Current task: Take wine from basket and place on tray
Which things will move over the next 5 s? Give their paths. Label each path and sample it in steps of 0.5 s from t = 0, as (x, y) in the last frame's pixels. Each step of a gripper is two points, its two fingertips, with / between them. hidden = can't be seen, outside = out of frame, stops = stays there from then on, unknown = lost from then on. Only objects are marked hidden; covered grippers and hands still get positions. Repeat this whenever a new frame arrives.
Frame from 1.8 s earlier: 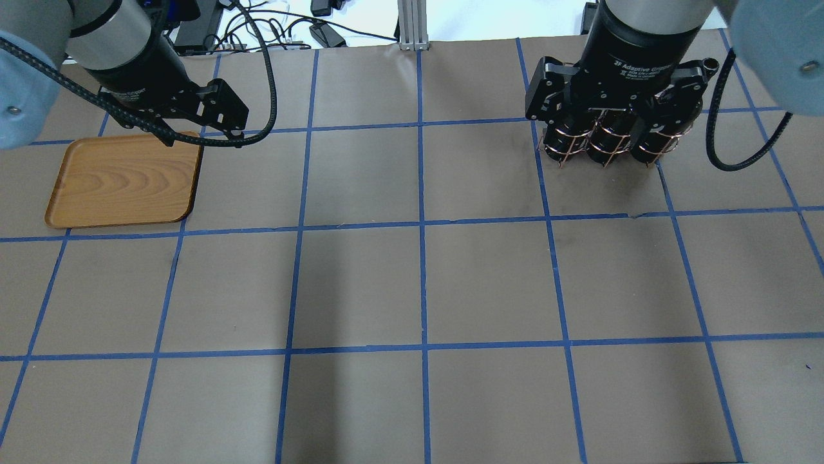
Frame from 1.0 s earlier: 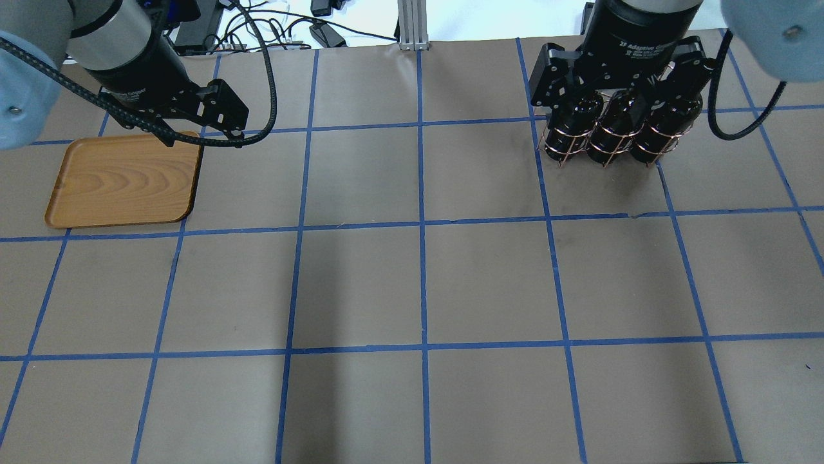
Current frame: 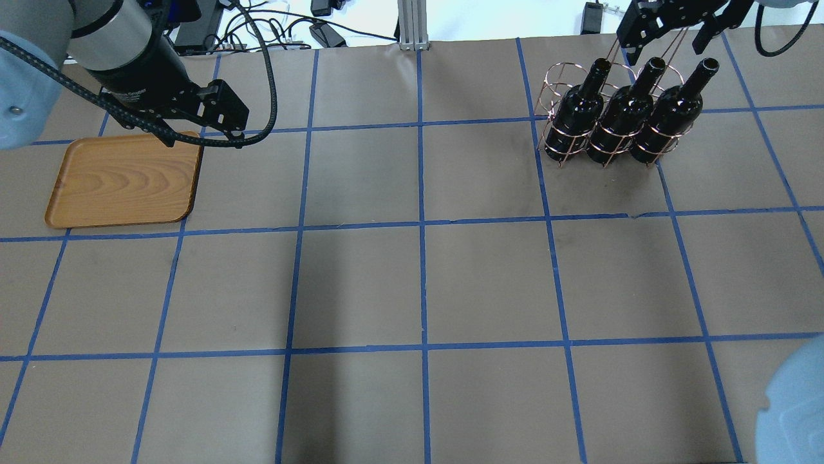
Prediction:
dark wine bottle: (624, 116) (624, 116) (624, 116) (628, 110) (639, 89) (634, 110) (569, 168) (480, 217) (371, 256) (327, 263) (313, 266)
robot's left gripper: (175, 141)/(238, 142) (175, 141)/(238, 142) (175, 141)/(238, 142) (175, 141)/(238, 142) (175, 141)/(238, 142) (173, 140)/(236, 140) (156, 138)/(219, 137) (121, 133)/(184, 132) (101, 132)/(164, 130) (90, 133)/(153, 129) (87, 135)/(149, 129)
robot's right gripper: (636, 58)/(699, 48) (628, 72)/(682, 64) (629, 77)/(671, 71) (644, 73)/(667, 71) (658, 44)/(680, 42) (672, 42)/(698, 39) (577, 120)/(602, 118) (458, 182)/(482, 181) (354, 224)/(375, 225) (292, 238)/(314, 240) (283, 240)/(305, 241)

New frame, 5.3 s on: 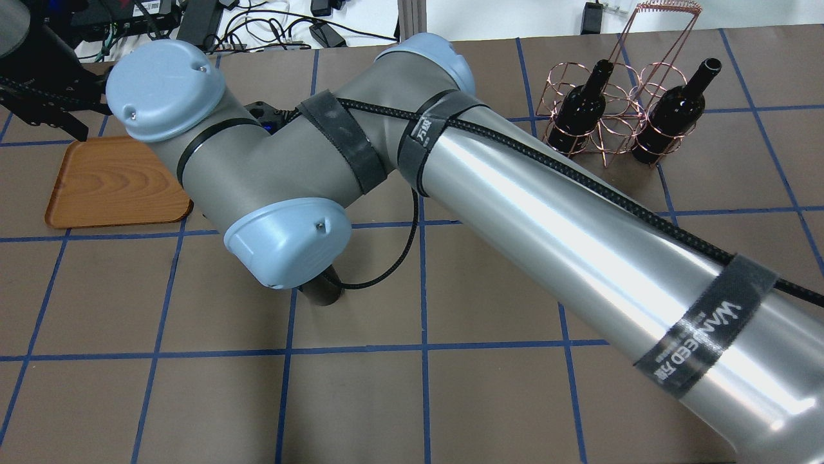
robot's left gripper: (88, 136)/(150, 130) (92, 135)/(154, 130) (124, 136)/(187, 135) (193, 177)/(255, 179) (246, 220)/(305, 222) (262, 241)/(319, 243) (269, 253)/(315, 255) (283, 264)/(302, 264) (291, 259)/(291, 259) (283, 253)/(292, 253) (262, 243)/(314, 242)
robot's right gripper: (271, 235)/(310, 238) (272, 210)/(335, 213) (385, 162)/(454, 158) (533, 118)/(607, 112) (595, 98)/(673, 94) (596, 109)/(673, 105) (600, 105)/(679, 100) (602, 96)/(682, 92) (588, 88)/(669, 84) (574, 93)/(655, 88) (575, 92)/(656, 87)

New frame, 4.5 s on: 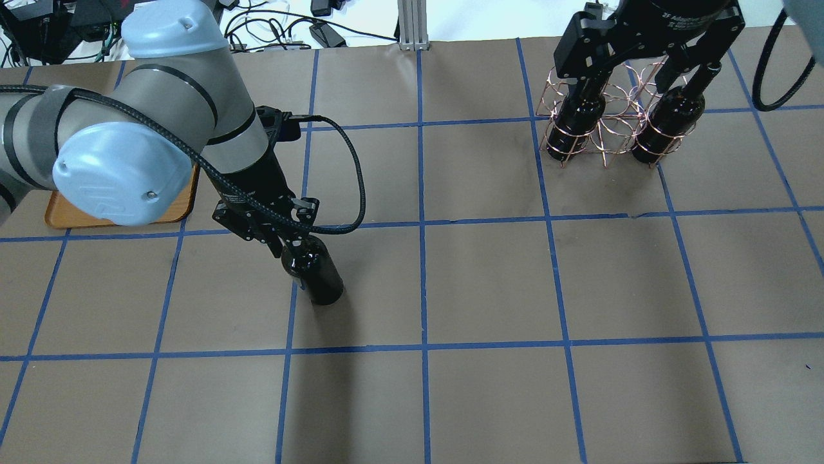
dark wine bottle: (309, 268) (309, 268) (309, 268) (308, 255) (299, 229) (228, 173) (153, 148) (95, 143) (91, 147) (97, 151) (100, 149)
robot's left gripper: (285, 253)/(291, 253) (263, 244)/(313, 243) (269, 246)/(314, 245) (283, 252)/(303, 251) (263, 205)/(284, 204) (185, 141)/(205, 141) (81, 120)/(101, 122) (36, 118)/(54, 121) (35, 124)/(53, 126) (45, 130)/(62, 132) (16, 121)/(57, 126)

